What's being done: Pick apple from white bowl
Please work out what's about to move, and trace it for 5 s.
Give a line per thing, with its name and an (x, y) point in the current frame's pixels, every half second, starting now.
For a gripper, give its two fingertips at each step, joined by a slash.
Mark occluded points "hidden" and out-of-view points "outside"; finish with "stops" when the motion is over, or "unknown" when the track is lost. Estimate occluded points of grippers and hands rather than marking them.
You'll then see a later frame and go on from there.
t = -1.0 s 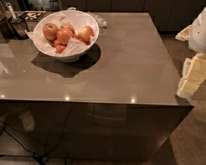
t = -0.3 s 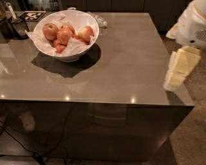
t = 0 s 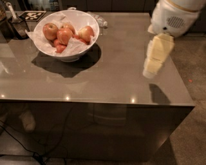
robot gripper with yellow fingers: (148, 76)/(149, 31) (127, 63)/(130, 24) (113, 53)/(118, 17) (97, 43)/(103, 11) (87, 39)/(93, 9) (76, 35)/(82, 7) (68, 34)/(75, 7) (63, 33)/(70, 7) (62, 34)/(70, 10) (63, 36)/(71, 14) (66, 38)/(73, 17)

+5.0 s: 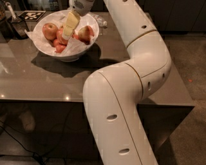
robot gripper with yellow fingers: (66, 38)/(73, 17) (64, 40)/(72, 19) (63, 42)/(71, 22) (62, 44)/(70, 23) (60, 43)/(68, 23) (60, 45)/(67, 24) (59, 47)/(67, 26) (59, 48)/(66, 28) (60, 46)/(65, 31) (61, 44)/(66, 32) (60, 41)/(65, 29)

